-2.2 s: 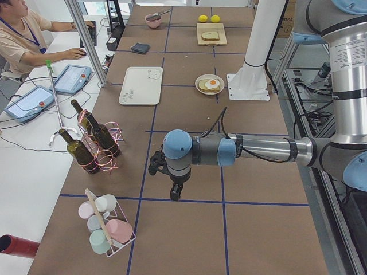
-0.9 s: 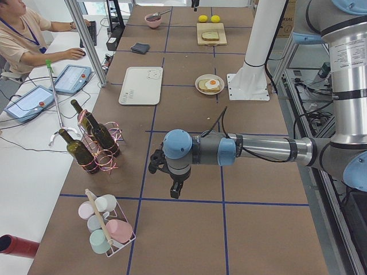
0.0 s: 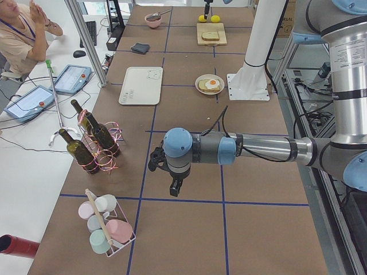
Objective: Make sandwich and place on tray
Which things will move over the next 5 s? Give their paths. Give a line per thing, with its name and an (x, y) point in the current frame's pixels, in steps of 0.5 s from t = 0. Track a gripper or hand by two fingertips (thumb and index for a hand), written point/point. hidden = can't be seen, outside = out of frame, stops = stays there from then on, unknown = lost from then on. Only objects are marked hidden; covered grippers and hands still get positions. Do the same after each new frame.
top bread slice: (210, 36) (210, 36) (210, 36) (210, 36) (210, 37) (210, 38) (210, 42) (208, 55) (207, 66) (207, 74) (208, 81)
hand on the left: (35, 7)/(32, 1) (40, 9)/(41, 4) (46, 10)/(49, 7) (48, 11)/(55, 10) (31, 14)/(36, 9) (38, 13)/(45, 11) (32, 13)/(38, 11) (34, 12)/(42, 9) (36, 11)/(45, 8) stops
hand on the right: (37, 10)/(34, 3) (42, 10)/(41, 3) (47, 10)/(48, 3) (49, 10)/(52, 4) (33, 13)/(34, 8) (39, 13)/(42, 9) (34, 13)/(38, 10) (35, 12)/(40, 8) stops
robot's right gripper: (206, 21)/(206, 20) (207, 29)/(206, 27) (209, 35)/(208, 33) (209, 37)/(209, 35) (209, 36)/(209, 36) (209, 36)/(209, 36) (208, 36)/(207, 36) (203, 46)/(202, 46) (206, 65)/(206, 65) (206, 76)/(206, 76) (206, 77)/(206, 77)

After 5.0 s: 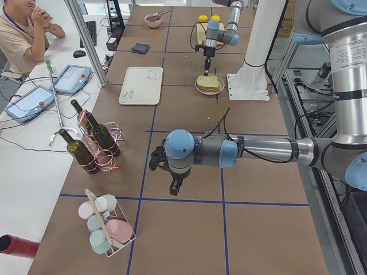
robot's left gripper: (176, 190)/(184, 171) (176, 190)/(184, 171) (169, 184)/(179, 166) (146, 161)/(162, 149) (147, 128)/(163, 117) (175, 102)/(185, 90) (195, 100)/(199, 87) (205, 99)/(206, 90) (208, 98)/(209, 91) stops
robot's right gripper: (206, 77)/(206, 77) (206, 76)/(205, 76) (202, 64)/(202, 61) (190, 51)/(189, 47) (184, 34)/(182, 29) (190, 20)/(188, 14) (198, 10)/(196, 5) (197, 6)/(196, 2) stops

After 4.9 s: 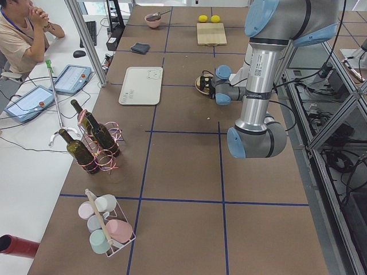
top bread slice: (208, 82) (207, 78) (183, 75) (154, 72) (142, 76) (139, 78) stops
round white plate: (210, 84) (209, 81) (185, 77) (157, 74) (144, 77) (141, 80) (142, 81) stops
bread slice with fried egg: hidden hidden hidden (152, 74) (144, 79) (141, 81) (141, 83) stops
hand on the left: (32, 11)/(41, 10) (34, 12)/(43, 10) (32, 11)/(41, 9) (30, 10)/(38, 8) (35, 8)/(42, 5) (35, 8)/(42, 5) (33, 9)/(40, 5) (31, 10)/(37, 5) (27, 12)/(32, 7) (23, 14)/(27, 10) (19, 16)/(22, 13)
hand on the right: (33, 10)/(37, 8) (34, 11)/(39, 9) (33, 10)/(38, 7) (31, 9)/(35, 5) (36, 8)/(38, 3) (36, 7)/(38, 3) (34, 8)/(36, 3) (32, 9)/(34, 4) (28, 11)/(29, 6) (24, 13)/(23, 9) (20, 14)/(18, 11)
robot's left gripper: (209, 96)/(209, 93) (209, 92)/(210, 92) (193, 87)/(193, 86) (158, 83)/(158, 82) (140, 86)/(140, 86) (139, 89)/(139, 87) (135, 91)/(140, 80) (138, 90)/(146, 81) (143, 119)/(155, 108) (164, 172)/(173, 155) (179, 195)/(186, 176)

